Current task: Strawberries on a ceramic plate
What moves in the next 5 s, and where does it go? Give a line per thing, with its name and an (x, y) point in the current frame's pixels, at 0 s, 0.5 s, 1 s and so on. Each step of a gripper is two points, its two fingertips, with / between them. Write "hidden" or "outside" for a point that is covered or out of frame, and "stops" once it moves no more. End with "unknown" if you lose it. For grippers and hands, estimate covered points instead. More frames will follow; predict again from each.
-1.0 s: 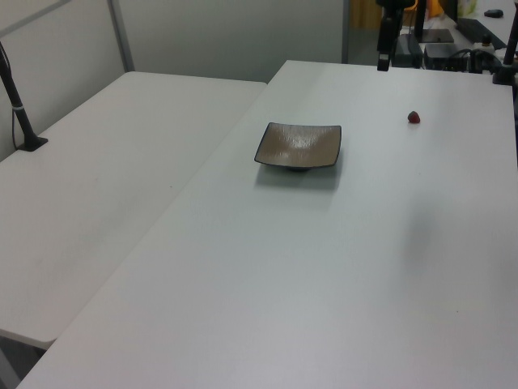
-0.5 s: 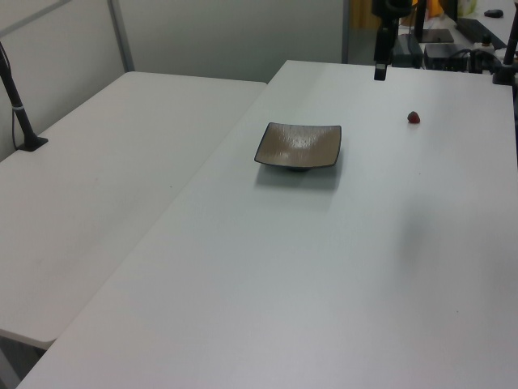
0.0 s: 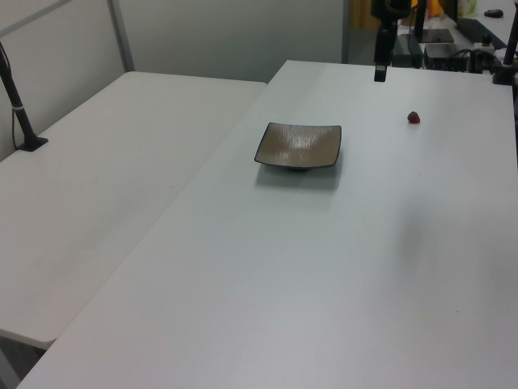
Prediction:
red strawberry: (414, 118) (414, 118) (414, 118) (414, 118) (414, 118) (414, 118) (414, 118) (414, 118) (411, 113) (393, 88) (351, 89)
gripper: (385, 66)/(380, 81) (381, 62)/(390, 77) (394, 46)/(399, 59) (418, 38)/(421, 50) (422, 63)/(425, 75) (415, 91)/(418, 105) (411, 105)/(415, 121) (412, 114)/(415, 122) (412, 114)/(414, 120) (394, 89)/(396, 94) (354, 86)/(354, 92)

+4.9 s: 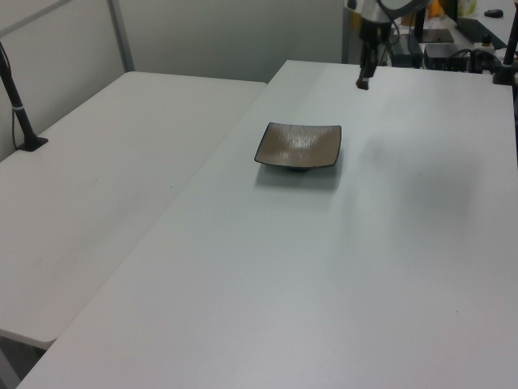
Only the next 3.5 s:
red strawberry: (362, 83) (319, 106) (302, 136) (299, 148) stops
gripper: (362, 83)/(363, 88) (321, 105)/(319, 111) (303, 133)/(301, 139) (302, 140)/(299, 152) (325, 116)/(322, 131) (390, 57)/(391, 68) (398, 58)/(396, 70) (385, 61)/(382, 74)

